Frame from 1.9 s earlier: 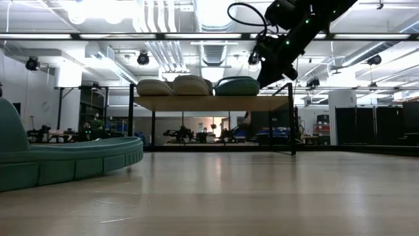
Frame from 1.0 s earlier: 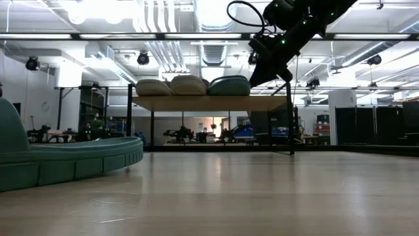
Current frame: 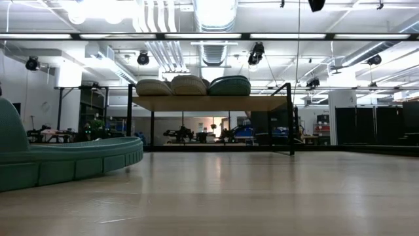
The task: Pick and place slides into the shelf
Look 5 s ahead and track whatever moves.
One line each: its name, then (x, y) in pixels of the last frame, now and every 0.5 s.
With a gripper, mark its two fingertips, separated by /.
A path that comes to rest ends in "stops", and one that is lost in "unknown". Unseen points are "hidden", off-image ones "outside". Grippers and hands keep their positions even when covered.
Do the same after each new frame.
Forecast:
green slide sandal: (50, 155) (50, 155) (50, 155) (50, 155) (50, 155) (50, 155) (50, 155) (46, 146) (38, 135) (64, 106) (114, 62)
robot's left gripper: outside outside outside outside (12, 34)/outside outside outside outside outside outside outside
robot's right gripper: outside outside outside outside outside outside/(281, 1) outside/(281, 1) outside/(281, 1) outside/(281, 1) outside outside

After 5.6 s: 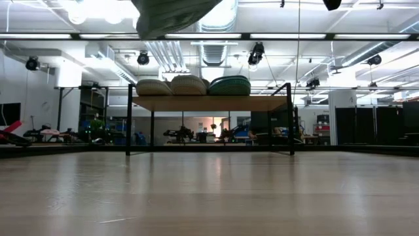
green slide sandal: (174, 9) (194, 4) (200, 1) (208, 1) (215, 2) (223, 3) (227, 3) stops

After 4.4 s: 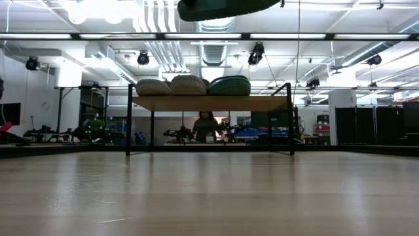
green slide sandal: (228, 5) (228, 4) (227, 1) (228, 2) (230, 3) (230, 3) (231, 3) (233, 2) (237, 2) (251, 6) (259, 6)

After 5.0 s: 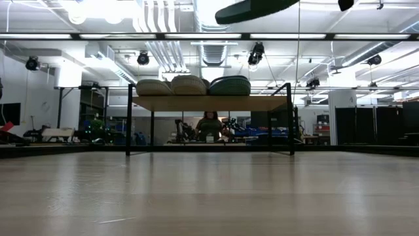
green slide sandal: (259, 6) (252, 4) (254, 9) (253, 10) (253, 12) (251, 12) (249, 10) (246, 10) (245, 10) stops
robot's left gripper: outside outside outside outside outside outside outside outside (227, 6)/outside outside outside

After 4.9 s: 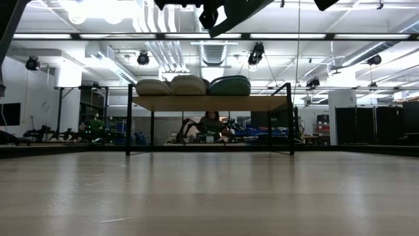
green slide sandal: (243, 9) (242, 10) (240, 10) (237, 12) (234, 13) (233, 15) (231, 18) (231, 20) (230, 20) (231, 18) (232, 16)
robot's left gripper: outside outside outside outside outside outside (223, 2)/(223, 2) (223, 3)/(223, 3) (223, 4)/(223, 4) (223, 3)/(223, 3) outside

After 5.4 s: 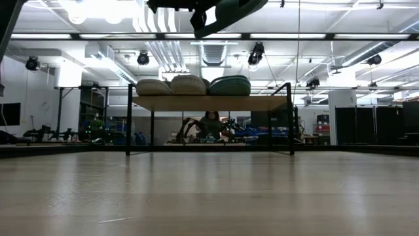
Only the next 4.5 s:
green slide sandal: (233, 14) (232, 12) (232, 12) (231, 14) (231, 15) (231, 15) (231, 13) (230, 9) stops

